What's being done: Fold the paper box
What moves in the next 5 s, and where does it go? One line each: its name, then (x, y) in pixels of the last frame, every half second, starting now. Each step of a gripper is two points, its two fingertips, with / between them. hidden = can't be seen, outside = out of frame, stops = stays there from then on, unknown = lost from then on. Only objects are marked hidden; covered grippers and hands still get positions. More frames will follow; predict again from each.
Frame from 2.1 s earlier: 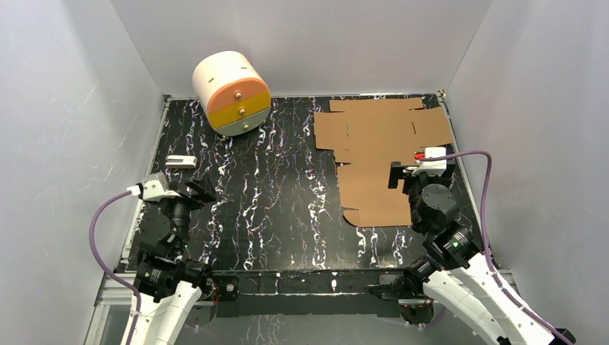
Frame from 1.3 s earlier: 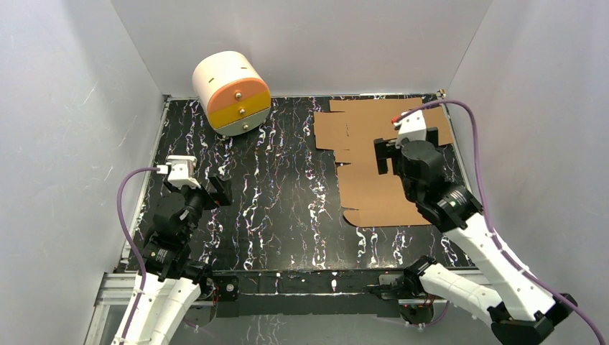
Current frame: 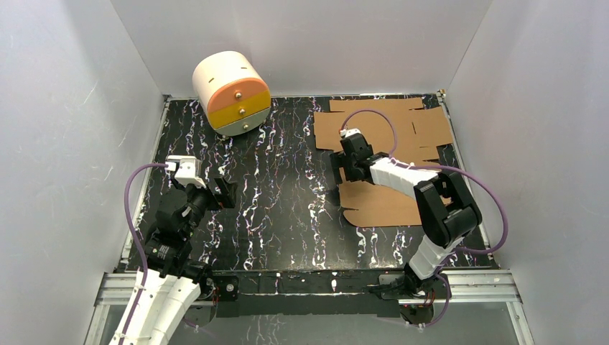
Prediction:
flat brown cardboard box blank: (383, 162) (379, 167) (358, 184) (336, 199) (336, 199) (336, 199) (336, 199) (336, 199) (334, 200) (329, 202) (321, 207)
robot's left gripper: (208, 180)/(237, 181) (209, 180)/(237, 181) (209, 180)/(237, 181) (209, 181)/(237, 182) (221, 182)/(248, 178) (233, 169)/(257, 160) (237, 164)/(261, 155) (246, 167)/(267, 156) (257, 167)/(269, 160) (255, 169)/(256, 169) (242, 174)/(243, 173)
robot's right gripper: (340, 177)/(364, 172) (335, 190)/(359, 186) (307, 212)/(331, 206) (274, 237)/(296, 225) (301, 197)/(324, 187) (363, 156)/(389, 157) (397, 152)/(420, 160) (402, 162)/(416, 173) (398, 166)/(403, 169) (386, 168)/(386, 168) (379, 167)/(379, 167)

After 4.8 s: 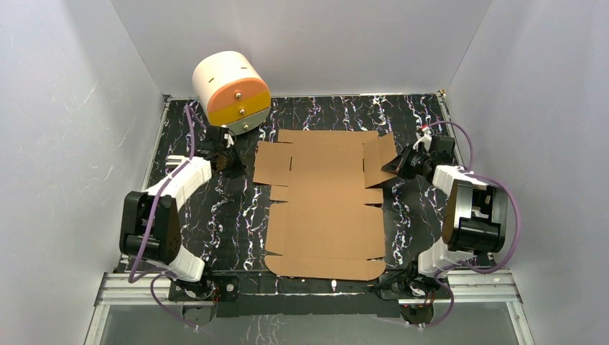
flat brown cardboard box blank: (325, 204) (314, 213) (312, 233) stops
robot's left gripper: (246, 172)/(247, 172) (227, 177)/(235, 172) (230, 180)/(244, 172) (235, 171)/(250, 161) (242, 169)/(256, 159) (249, 169)/(261, 160) (257, 165)/(260, 163) (273, 163)/(276, 162) (279, 165)/(283, 164) (261, 156)/(279, 151) (271, 169)/(290, 163)
robot's right gripper: (383, 167)/(383, 167) (372, 170)/(372, 170) (369, 190)/(374, 193) (361, 166)/(378, 169) (329, 172)/(343, 173) (325, 173)/(338, 173) (323, 173)/(336, 173) (321, 173)/(335, 172) (320, 172)/(335, 172) (327, 166)/(344, 165) (352, 151)/(368, 155)

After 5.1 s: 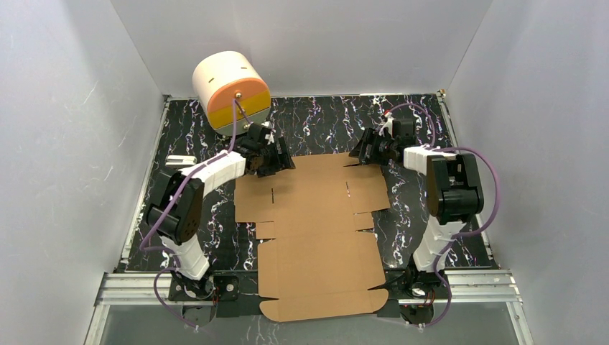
flat brown cardboard box blank: (313, 235) (313, 235) (314, 235) (315, 234) (317, 233) (320, 224) stops
robot's left gripper: (275, 172)/(293, 166) (280, 178)/(297, 173) (282, 178)/(299, 173) (283, 178)/(300, 172) (284, 176)/(301, 170) (267, 172)/(286, 163) (235, 181)/(255, 170) (235, 187)/(253, 176) (241, 189)/(252, 182) (248, 183)/(249, 183) (256, 181)/(261, 179)
robot's right gripper: (351, 154)/(366, 159) (350, 154)/(359, 158) (350, 158)/(351, 158) (343, 157)/(344, 157) (345, 157)/(345, 157) (353, 149)/(354, 149) (346, 150)/(358, 147) (334, 169)/(353, 166) (326, 183)/(344, 180) stops

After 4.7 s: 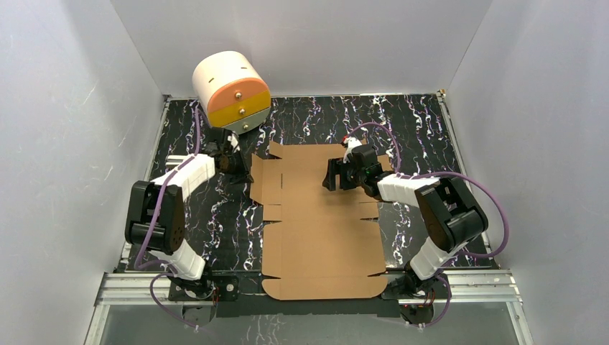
robot's left gripper: (252, 181)/(253, 180) (257, 181)/(266, 179) (268, 174)/(277, 172) (281, 175)/(290, 174) (290, 181)/(299, 180) (270, 174)/(287, 171) (252, 203)/(273, 195) (257, 216)/(276, 207) (262, 217)/(278, 210) (273, 208)/(284, 204) (283, 210)/(295, 206)

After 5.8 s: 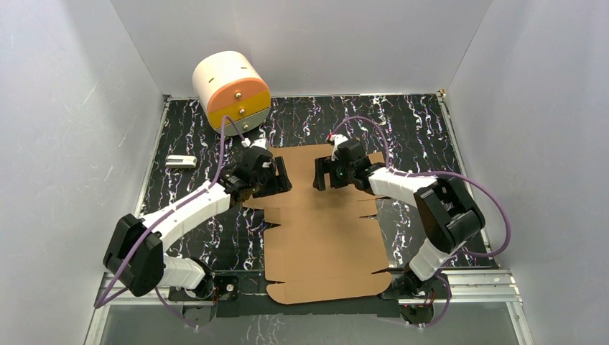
robot's left gripper: (271, 189)/(290, 185) (285, 181)/(307, 177) (291, 184)/(313, 181) (286, 184)/(308, 181) (285, 186)/(306, 183) (284, 186)/(306, 183) (284, 186)/(306, 183) (285, 185)/(306, 182) (285, 185)/(306, 180) (281, 185)/(303, 181) (279, 189)/(301, 185)
robot's right gripper: (314, 184)/(335, 179) (351, 164)/(375, 164) (378, 161)/(400, 168) (374, 170)/(391, 176) (375, 175)/(381, 176) (368, 172)/(369, 172) (362, 172)/(362, 172) (351, 170)/(351, 170) (344, 173)/(347, 171) (345, 175)/(361, 169) (362, 184)/(388, 182)

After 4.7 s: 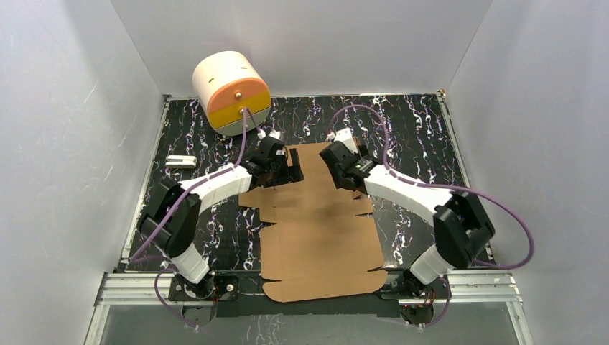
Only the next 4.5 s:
robot's left gripper: (280, 182)/(302, 177) (280, 194)/(302, 190) (283, 200)/(305, 196) (283, 202)/(305, 198) (283, 202)/(305, 198) (284, 201)/(306, 197) (284, 201)/(306, 197) (278, 201)/(301, 197) (251, 166)/(271, 158) (257, 157)/(269, 152)
robot's right gripper: (346, 177)/(368, 170) (361, 186)/(386, 187) (356, 200)/(378, 204) (352, 201)/(372, 205) (357, 202)/(369, 204) (348, 199)/(357, 200) (339, 204)/(349, 204) (342, 188)/(359, 188) (342, 176)/(364, 172) (338, 171)/(359, 165)

